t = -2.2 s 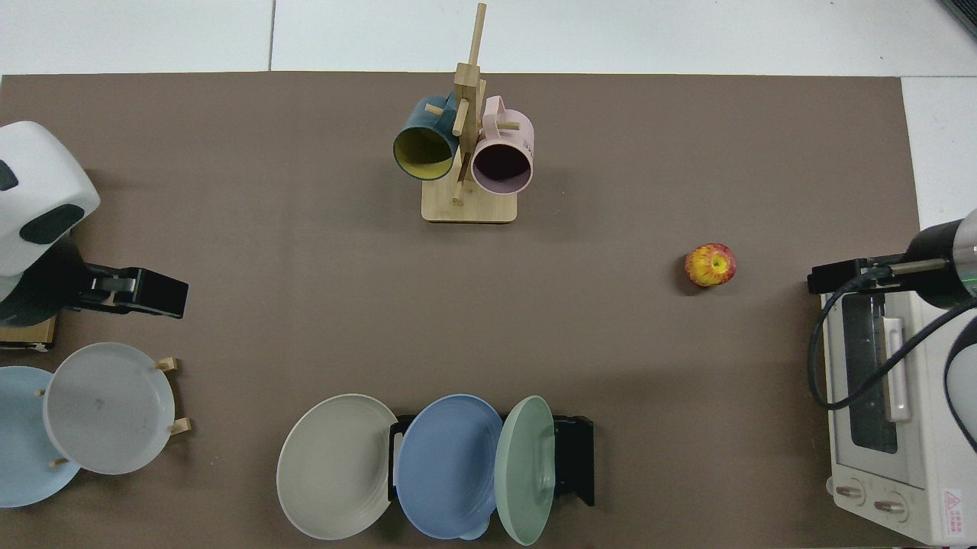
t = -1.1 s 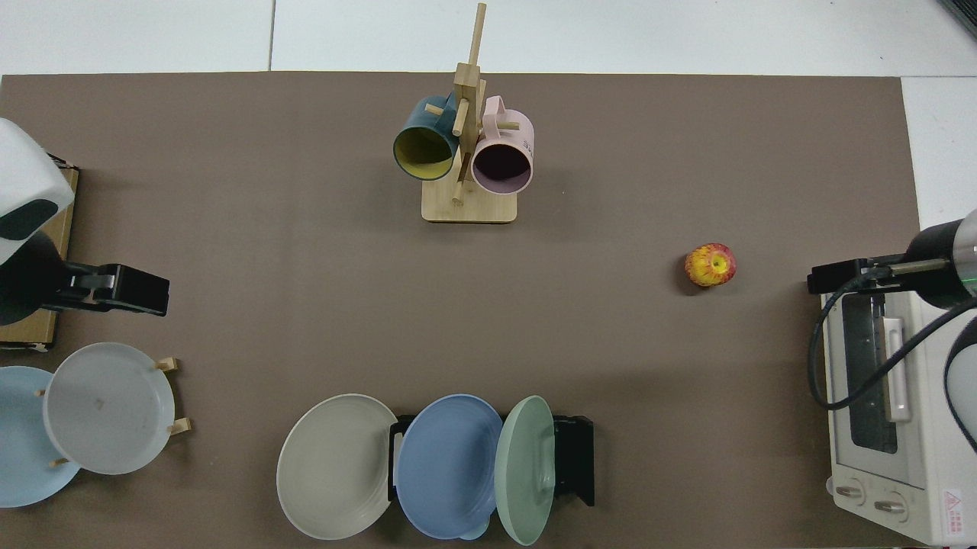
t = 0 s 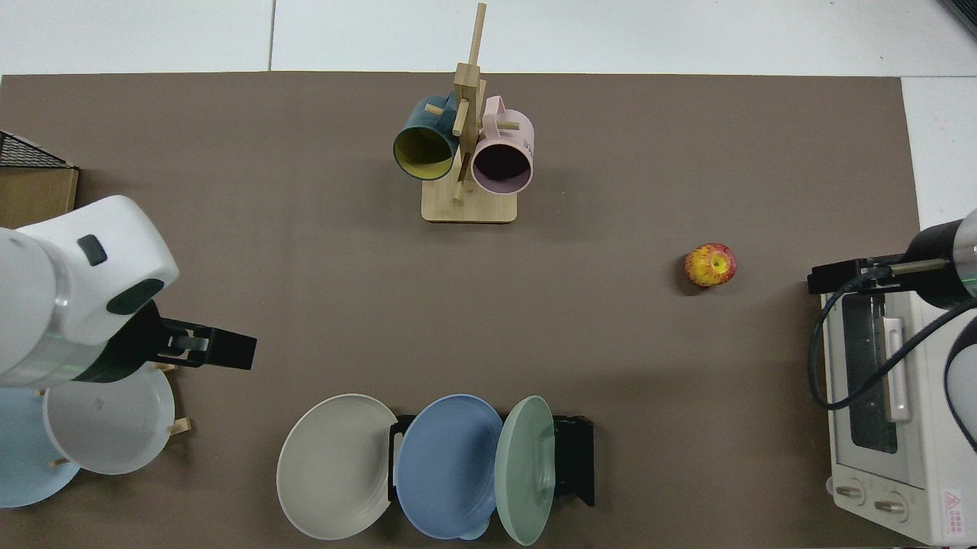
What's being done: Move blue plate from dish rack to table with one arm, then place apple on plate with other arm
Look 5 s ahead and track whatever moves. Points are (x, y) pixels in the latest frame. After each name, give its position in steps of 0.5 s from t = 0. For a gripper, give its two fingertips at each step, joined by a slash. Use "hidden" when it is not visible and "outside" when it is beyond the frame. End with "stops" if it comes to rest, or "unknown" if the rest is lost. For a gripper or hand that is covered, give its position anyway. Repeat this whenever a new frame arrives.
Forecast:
blue plate: (450, 467) (450, 467) (450, 467) (450, 467) (450, 467) (438, 449) (416, 377) (404, 316) (423, 299) (457, 291) (479, 294)
left gripper: (256, 340)/(250, 368) (367, 375)/(363, 399) (419, 429)/(415, 449) (456, 451)/(451, 469) (461, 460)/(458, 477) (432, 436)/(429, 454) (391, 364)/(389, 378) (364, 306)/(364, 316) (385, 291)/(385, 302) (417, 281)/(417, 291) (432, 279)/(432, 291)
right gripper: (811, 270)/(811, 291) (811, 270)/(811, 291) (811, 270)/(811, 291) (811, 270)/(811, 291) (811, 270)/(811, 291) (811, 270)/(811, 291) (812, 269)/(812, 291) (814, 267)/(814, 290) (787, 249)/(788, 271) (715, 223)/(719, 245) (697, 236)/(704, 266)

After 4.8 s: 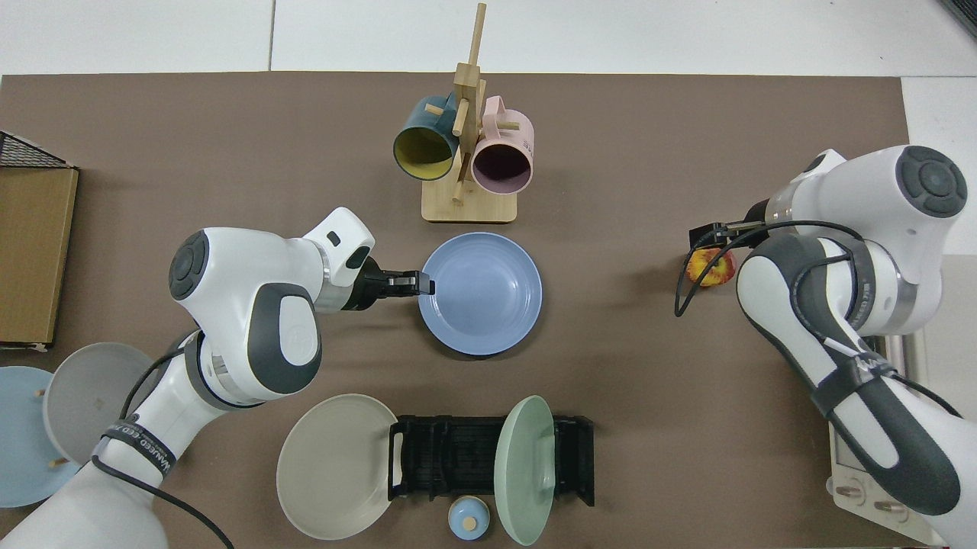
red-yellow apple: (710, 265) (710, 265) (710, 265) (704, 263) (636, 254) (504, 304) (486, 309) stops
left gripper: (433, 281)/(433, 291) (429, 275)/(429, 290) (415, 267)/(415, 289) (292, 284)/(287, 310) (242, 301)/(237, 330) (223, 296)/(219, 325) (202, 272)/(198, 303) stops
right gripper: (698, 233)/(704, 261) (696, 242)/(704, 276) (700, 245)/(706, 282) (697, 243)/(703, 283) (630, 234)/(636, 274) (498, 284)/(504, 322) (482, 289)/(486, 329) (479, 294)/(484, 333) (477, 292)/(482, 332) (527, 275)/(531, 306) (666, 249)/(669, 272)

